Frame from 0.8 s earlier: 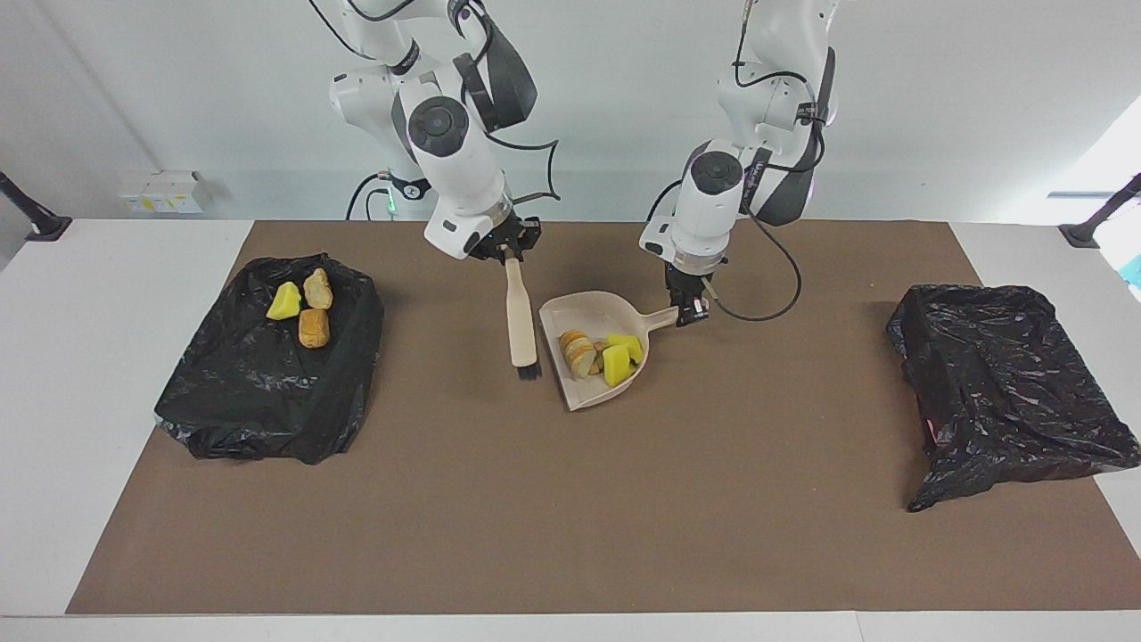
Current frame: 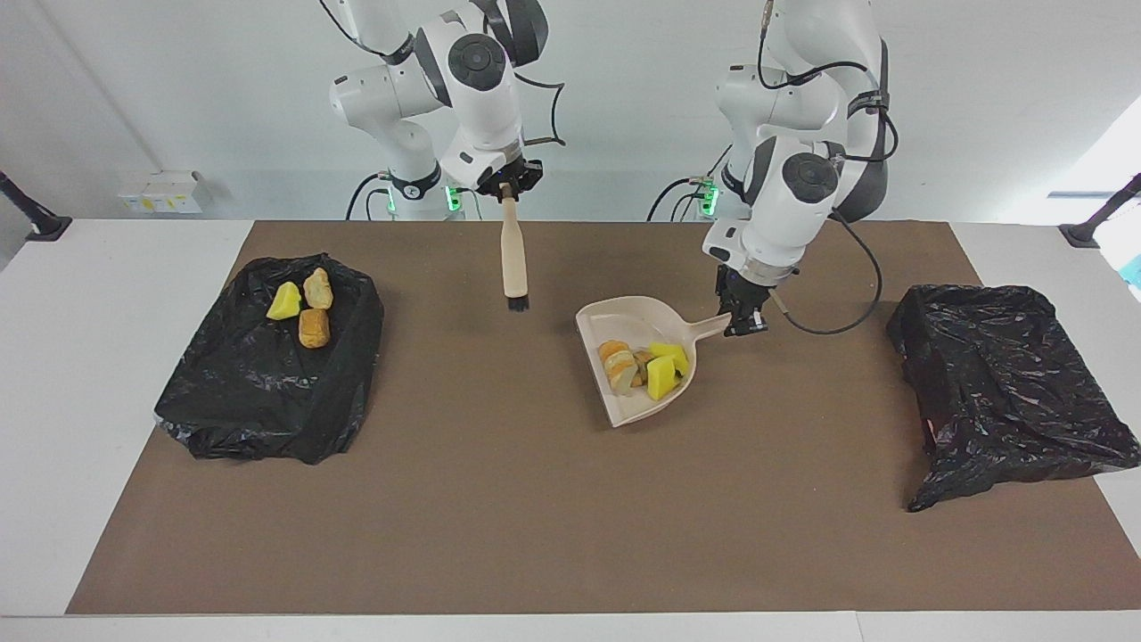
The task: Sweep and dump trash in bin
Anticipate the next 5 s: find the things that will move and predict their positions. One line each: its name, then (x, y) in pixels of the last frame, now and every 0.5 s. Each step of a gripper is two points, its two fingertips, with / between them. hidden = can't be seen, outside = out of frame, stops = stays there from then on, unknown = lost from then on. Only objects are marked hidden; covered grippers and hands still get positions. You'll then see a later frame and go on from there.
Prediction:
beige hand brush: (513, 250) (553, 259) (576, 268) (583, 274) stops
beige dustpan: (640, 357) (735, 355) (833, 358) (912, 342) (992, 334) (1048, 337) (1075, 336) (1100, 326) (1086, 322) (1000, 351) (901, 387)
pale bread piece: (619, 367) (713, 369) (817, 374) (895, 357) (973, 349) (1005, 361) (986, 378) (979, 385) (981, 385) (981, 385) hidden
orange-brown bread piece: (613, 353) (706, 351) (808, 358) (885, 342) (961, 335) (1022, 346) (1037, 366) (1028, 381) (1036, 385) hidden (1036, 385)
yellow sponge chunk: (660, 376) (761, 376) (868, 380) (948, 362) (1029, 351) (1085, 353) (1064, 377) (1024, 403) (1025, 399) hidden (1025, 399)
yellow sponge wedge: (670, 357) (767, 353) (865, 355) (947, 339) (1029, 328) (1089, 328) (1084, 343) (1055, 364) (1055, 371) hidden (1054, 373)
robot's left gripper: (725, 321)/(732, 335) (821, 314)/(831, 329) (919, 309)/(932, 325) (996, 295)/(1010, 310) (1089, 275)/(1105, 289) outside outside outside outside (1117, 269)/(1137, 283) (977, 300)/(997, 312)
robot's right gripper: (503, 200)/(517, 199) (546, 212)/(558, 211) (566, 226)/(578, 224) (576, 234)/(588, 233) (575, 247)/(587, 246) (572, 250)/(597, 247) (564, 265)/(608, 259) (524, 297)/(573, 286) (438, 291)/(495, 285) (350, 261)/(411, 265) (291, 223)/(352, 232)

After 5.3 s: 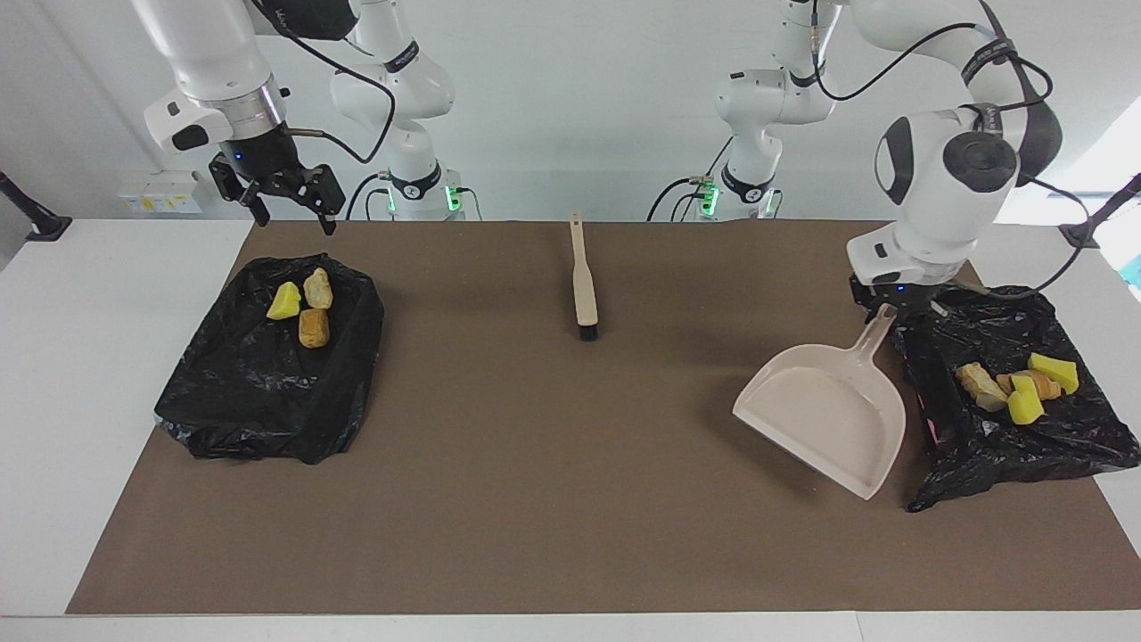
beige dustpan: (825, 412) (706, 432) (668, 424) (616, 432) (599, 435) stops
robot's left gripper: (885, 319)/(904, 329) (746, 342)/(764, 349) (636, 332)/(654, 336) (601, 350)/(618, 351) (594, 358)/(633, 359) (688, 358)/(742, 353) (808, 348)/(867, 350) (894, 324)/(956, 329) (881, 289)/(942, 293) (872, 245)/(932, 250) (869, 246)/(931, 251)
robot's right gripper: (268, 222)/(329, 231) (234, 219)/(293, 228) (227, 211)/(288, 217) (238, 209)/(300, 214) stops

